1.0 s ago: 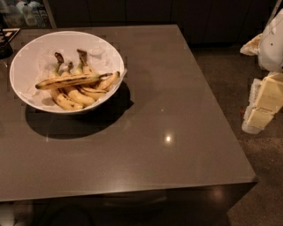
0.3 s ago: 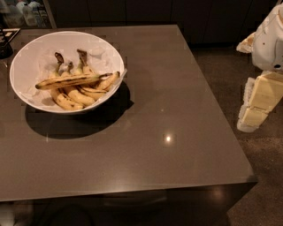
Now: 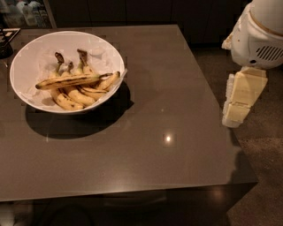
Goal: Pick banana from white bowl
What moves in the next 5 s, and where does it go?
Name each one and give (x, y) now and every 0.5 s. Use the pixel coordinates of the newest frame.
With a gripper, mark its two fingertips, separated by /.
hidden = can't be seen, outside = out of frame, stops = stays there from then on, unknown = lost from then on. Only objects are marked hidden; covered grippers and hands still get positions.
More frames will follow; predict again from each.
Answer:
robot gripper: (230, 125)/(223, 46) (209, 115)/(199, 41) (195, 105)/(186, 34) (176, 99)/(167, 30) (156, 93)/(148, 27) (139, 88)/(130, 25) (128, 87)/(116, 26) (112, 87)/(100, 29) (97, 88)/(83, 33) (87, 85)/(75, 38) (77, 83)/(67, 44)

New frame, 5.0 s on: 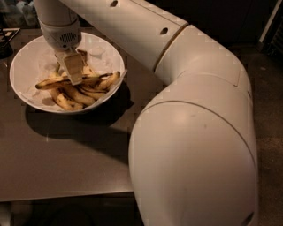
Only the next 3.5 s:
brown-streaked yellow banana: (72, 81) (72, 81) (72, 81) (72, 81) (73, 81) (75, 80) (79, 80) (81, 79)
robot gripper: (77, 83)/(67, 44) (75, 81)/(69, 61) (77, 85)/(73, 73) (78, 85)/(74, 74) (79, 86)/(75, 74) (81, 86)/(77, 74) (85, 85)/(81, 73) (88, 84)/(84, 72)

